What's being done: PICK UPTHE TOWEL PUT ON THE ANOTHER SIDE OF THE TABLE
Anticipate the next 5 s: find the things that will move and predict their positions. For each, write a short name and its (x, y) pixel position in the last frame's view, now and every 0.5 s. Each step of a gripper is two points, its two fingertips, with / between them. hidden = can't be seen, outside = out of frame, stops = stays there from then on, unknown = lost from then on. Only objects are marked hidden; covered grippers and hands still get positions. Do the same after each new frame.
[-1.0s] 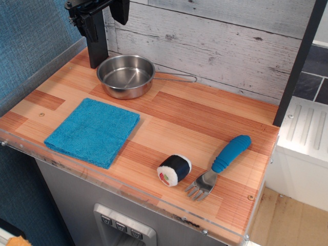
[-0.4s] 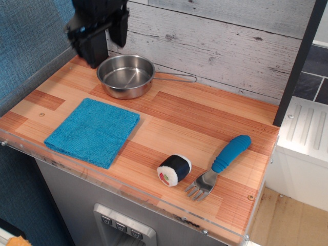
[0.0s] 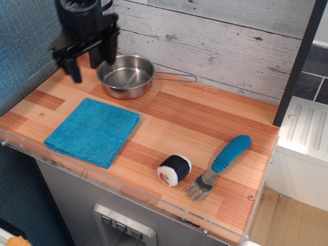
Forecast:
blue folded towel: (94, 132) (94, 132) (94, 132) (103, 129) (117, 122) (149, 123) (181, 117) (201, 116) (210, 115) (213, 114) (213, 114)
small steel pan: (129, 77) (129, 77) (129, 77) (129, 77) (129, 77) (136, 74) stops
black robot gripper: (78, 82)/(111, 64) (64, 115)/(99, 99) (57, 143)/(95, 129) (71, 143)/(106, 130) (87, 137)/(120, 125) (118, 136)/(151, 125) (152, 129)/(183, 119) (171, 126)/(203, 116) (181, 124)/(213, 115) (183, 105)/(215, 93) (176, 71)/(209, 56)

